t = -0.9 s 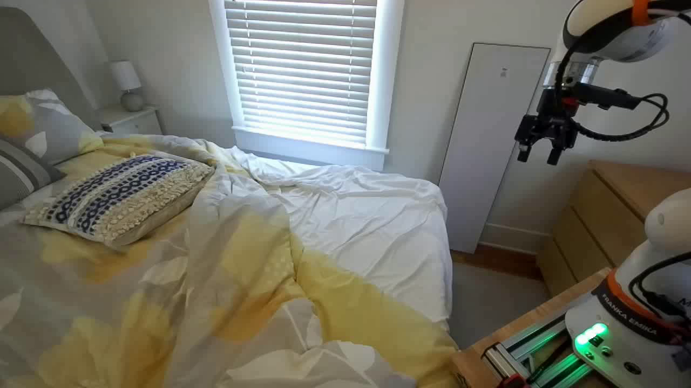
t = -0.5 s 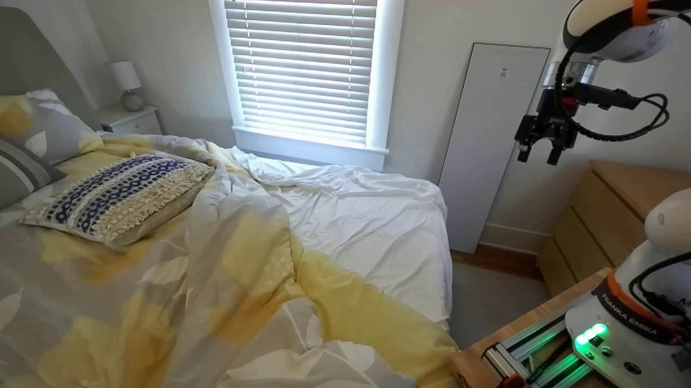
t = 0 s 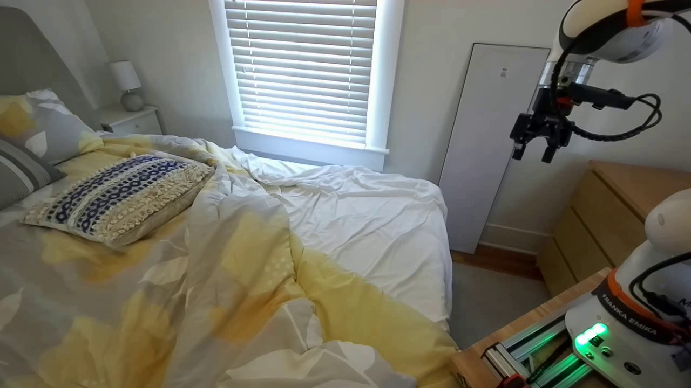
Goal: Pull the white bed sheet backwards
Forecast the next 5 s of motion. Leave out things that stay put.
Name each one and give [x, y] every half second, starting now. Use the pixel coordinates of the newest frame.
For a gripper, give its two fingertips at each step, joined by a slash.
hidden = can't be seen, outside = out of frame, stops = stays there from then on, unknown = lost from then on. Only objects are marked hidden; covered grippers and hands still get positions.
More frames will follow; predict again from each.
gripper: [545, 162]/[518, 160] [493, 161]/[468, 158] [473, 166]/[451, 163] [466, 178]/[445, 176] [463, 181]/[443, 179] [457, 184]/[437, 181] [452, 188]/[433, 185] [447, 195]/[434, 193] [441, 196]/[432, 195] [436, 198]/[435, 198] [436, 193]/[435, 193]

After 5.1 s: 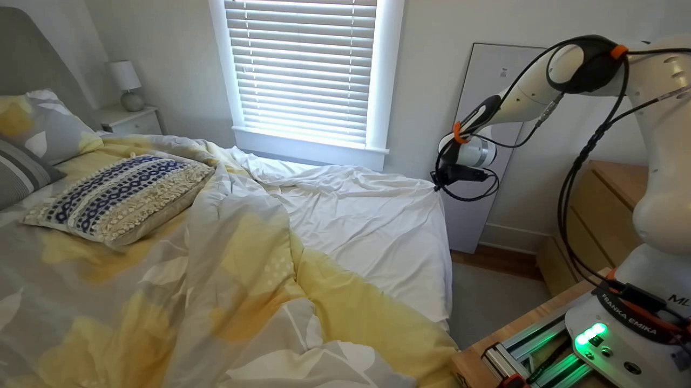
white bed sheet: [354, 223] [355, 223] [355, 224] [356, 225] [356, 225] [356, 227] [356, 232] [355, 235] [355, 235] [351, 244] [342, 257]
gripper: [436, 190]/[436, 190] [438, 193]/[438, 193] [433, 209]/[433, 209] [435, 220]/[435, 220] [434, 221]/[434, 221] [418, 228]/[418, 228] [385, 262]/[385, 262] [374, 272]/[374, 272] [372, 271]/[372, 271] [332, 284]/[332, 285] [293, 326]/[293, 327]

